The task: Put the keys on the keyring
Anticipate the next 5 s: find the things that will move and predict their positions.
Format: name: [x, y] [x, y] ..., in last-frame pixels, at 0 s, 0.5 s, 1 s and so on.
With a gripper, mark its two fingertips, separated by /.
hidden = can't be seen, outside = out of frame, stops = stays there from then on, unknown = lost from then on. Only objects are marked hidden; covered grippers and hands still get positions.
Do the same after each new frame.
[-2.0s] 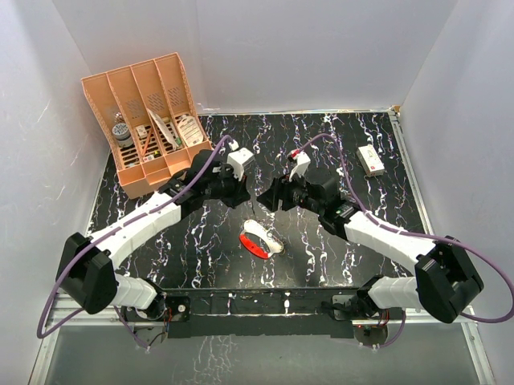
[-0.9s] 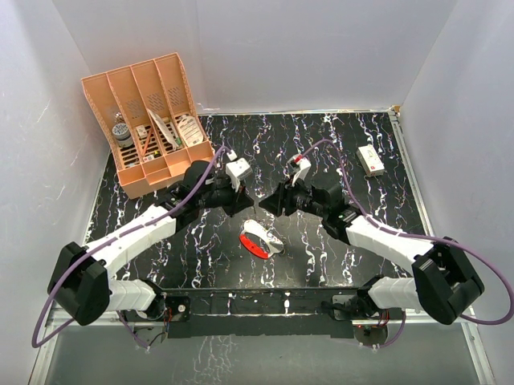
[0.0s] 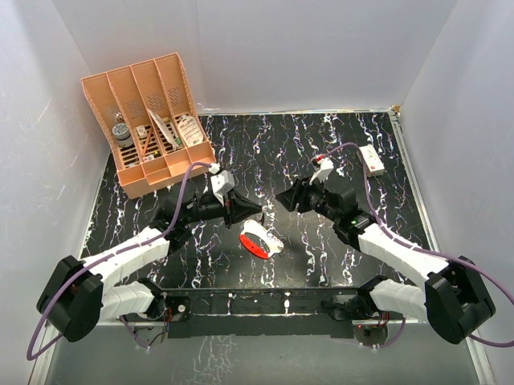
small keyring with dark keys: [263, 217] [264, 214] [239, 210] [220, 215] [220, 213] [225, 209] [230, 205] [228, 201] [222, 197] [214, 190] [208, 189]
robot's left gripper: [262, 208]/[262, 209] [263, 205]/[263, 207] [235, 200]/[235, 201] [213, 205]/[214, 205] [215, 213]/[216, 214] [220, 211]/[221, 211] [225, 196]/[226, 197] [224, 190]/[225, 191] [217, 189]/[219, 189] [210, 182]/[211, 182] [204, 182]/[205, 182]
robot's right gripper: [277, 195]/[285, 194] [279, 196]/[288, 195] [279, 198]/[288, 197] [278, 200]/[287, 198] [279, 203]/[288, 202] [278, 208]/[287, 207] [276, 221]/[285, 220] [259, 242]/[270, 237] [246, 248]/[256, 241] [242, 250]/[253, 242] [240, 238]/[243, 236]

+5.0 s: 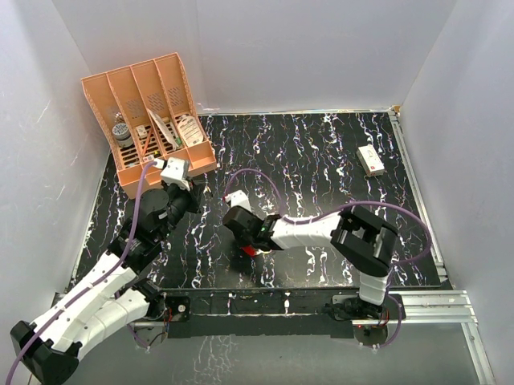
red and white key holder: [256, 238] [241, 229] [245, 227] stops
small keyring with dark keys: [207, 189] [206, 189] [208, 189] [211, 190] [216, 192] [223, 198] [229, 205] [239, 211] [243, 219] [245, 227] [248, 233]
robot's left gripper: [203, 182]/[205, 182] [201, 182]/[203, 183] [203, 183]/[204, 183] [208, 184]/[209, 184] [211, 184]/[212, 184] [222, 188]/[223, 189] [228, 197]/[229, 198] [243, 198]/[244, 199] [244, 209]/[245, 210] [241, 218]/[242, 219] [246, 215]/[247, 216]
robot's right gripper: [239, 237]/[243, 235] [229, 219]/[232, 219] [262, 208]/[267, 208] [258, 212]/[276, 211] [249, 228]/[268, 226] [258, 206]/[278, 206] [273, 199]/[293, 201] [278, 201]/[297, 204] stops

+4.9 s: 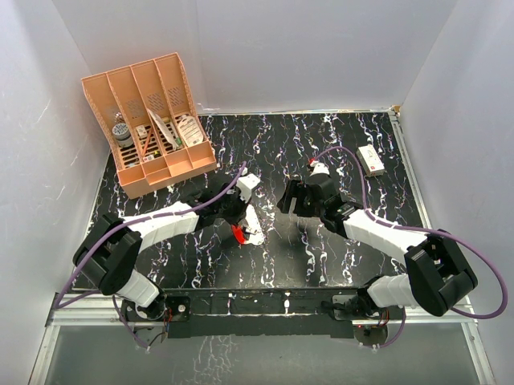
robot's left gripper: [245, 215]/[246, 216] [248, 217]/[250, 220] [248, 223]/[254, 230] [249, 221]/[257, 232] [250, 222]/[258, 233] [252, 223]/[259, 234] [255, 226]/[259, 231] [257, 226]/[258, 227] [253, 224]/[254, 225] [244, 220]/[244, 221] [247, 225]/[247, 226]

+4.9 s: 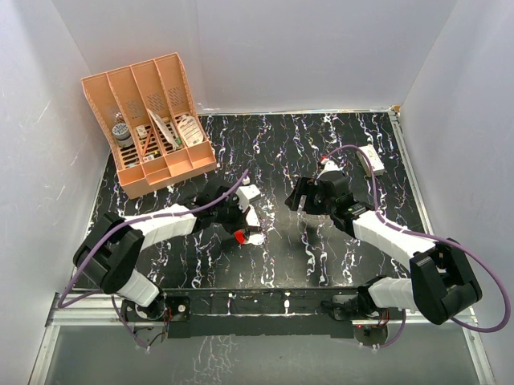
small keyring with dark keys: [253, 229] [256, 228] [256, 227] [255, 226] [255, 225] [256, 226] [256, 227] [256, 227] [256, 227] [241, 214] [241, 213]
robot's left gripper: [247, 226]/[247, 226] [249, 226]/[249, 226] [251, 220]/[251, 221] [251, 219]/[252, 220] [253, 216]/[253, 217] [253, 217]/[253, 218] [253, 218]/[254, 219] [253, 217]/[254, 218] [253, 218]/[254, 219] [243, 201]/[243, 201] [230, 200]/[230, 200]
robot's right gripper: [286, 201]/[305, 204] [287, 203]/[306, 206] [286, 203]/[305, 206] [283, 209]/[302, 210] [277, 211]/[295, 212] stops

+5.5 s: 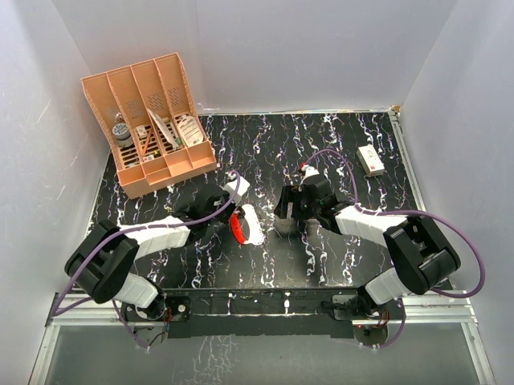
small keyring with dark keys: [242, 213] [251, 208] [261, 203] [270, 198] [280, 202] [280, 206] [278, 210] [276, 214] stops
robot's left gripper: [235, 204]/[236, 205] [241, 201]/[242, 202] [254, 197]/[255, 198] [268, 191]/[268, 192] [281, 195]/[281, 195] [282, 197]/[283, 197] [270, 207]/[271, 208] [276, 208]/[276, 209] stops
robot's right gripper: [275, 211]/[293, 211] [275, 210]/[293, 210] [267, 202]/[283, 199] [274, 205]/[290, 197] [278, 204]/[292, 193] [281, 201]/[294, 192] [285, 198]/[292, 193] [280, 206]/[284, 201] [278, 209]/[281, 205] [278, 210]/[279, 207] [277, 209]/[278, 208]

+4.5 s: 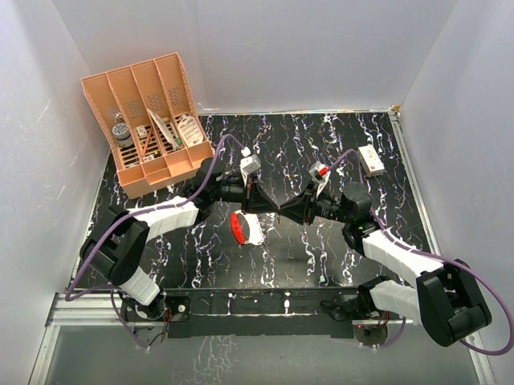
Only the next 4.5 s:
small keyring with dark keys: [279, 217] [278, 216] [279, 215] [280, 215] [280, 215] [276, 219] [267, 231] [263, 245] [260, 252] [257, 254]
robot's left gripper: [278, 209]/[278, 210] [278, 208]/[278, 209] [277, 202]/[278, 207] [268, 194]/[271, 200] [258, 204]/[263, 209] [242, 200]/[249, 203] [232, 202]/[240, 203] [228, 213]/[237, 213] [232, 211]/[240, 212] [233, 207]/[242, 208]
robot's right gripper: [278, 210]/[279, 207] [277, 209]/[278, 208] [278, 208]/[279, 207] [281, 208]/[281, 208] [281, 198]/[282, 197] [273, 212]/[273, 212] [259, 223]/[260, 223] [254, 232]/[255, 232] [253, 242]/[254, 242] [253, 247]/[253, 246]

